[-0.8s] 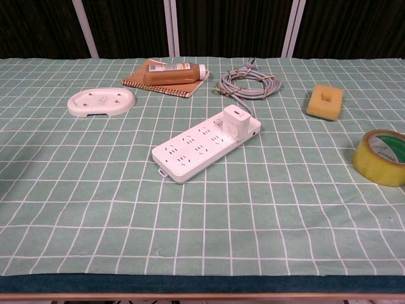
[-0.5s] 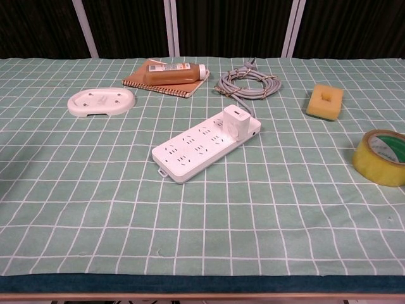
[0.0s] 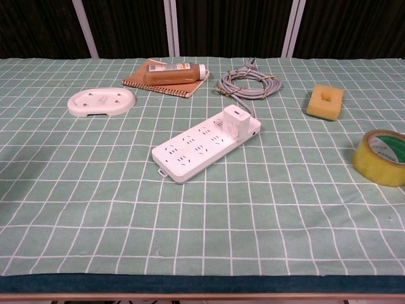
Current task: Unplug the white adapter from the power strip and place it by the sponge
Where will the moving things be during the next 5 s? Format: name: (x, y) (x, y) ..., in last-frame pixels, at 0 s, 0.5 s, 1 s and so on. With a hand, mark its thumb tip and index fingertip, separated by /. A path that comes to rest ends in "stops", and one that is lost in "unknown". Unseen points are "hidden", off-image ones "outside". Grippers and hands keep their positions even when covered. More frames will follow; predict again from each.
left robot hand: outside (25, 110)/(64, 63) (111, 133)/(152, 99) (160, 157)/(196, 132) (170, 171)/(204, 148) (173, 180)/(204, 159) stops
right robot hand: outside outside outside (319, 78)/(310, 0) (288, 100)/(255, 30) (265, 123)/(218, 61) (259, 134)/(214, 78) (258, 149)/(223, 110) (242, 148)/(221, 125) (239, 144)/(222, 125) (239, 143)/(222, 125)

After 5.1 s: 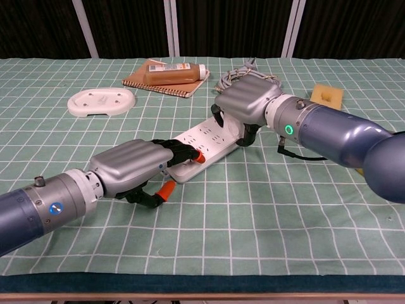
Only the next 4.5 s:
white adapter: (236, 122) (236, 121) (239, 120) (241, 119) (242, 116) (244, 108) (245, 89) (263, 69) (284, 99) (296, 102)
left robot hand: (173, 182)/(204, 161) (173, 182)/(204, 161) (175, 185)/(206, 163) (176, 186)/(207, 164) (177, 186)/(208, 165) (178, 187)/(208, 165) (172, 180)/(201, 158) (149, 111)/(171, 71) (67, 100)/(84, 41) outside
right robot hand: (239, 143)/(222, 125) (239, 141)/(223, 123) (243, 140)/(226, 120) (245, 139)/(228, 118) (246, 136)/(229, 114) (249, 127)/(231, 105) (249, 110)/(231, 87) (267, 92)/(248, 65) (310, 94)/(286, 51) (350, 108)/(323, 44)

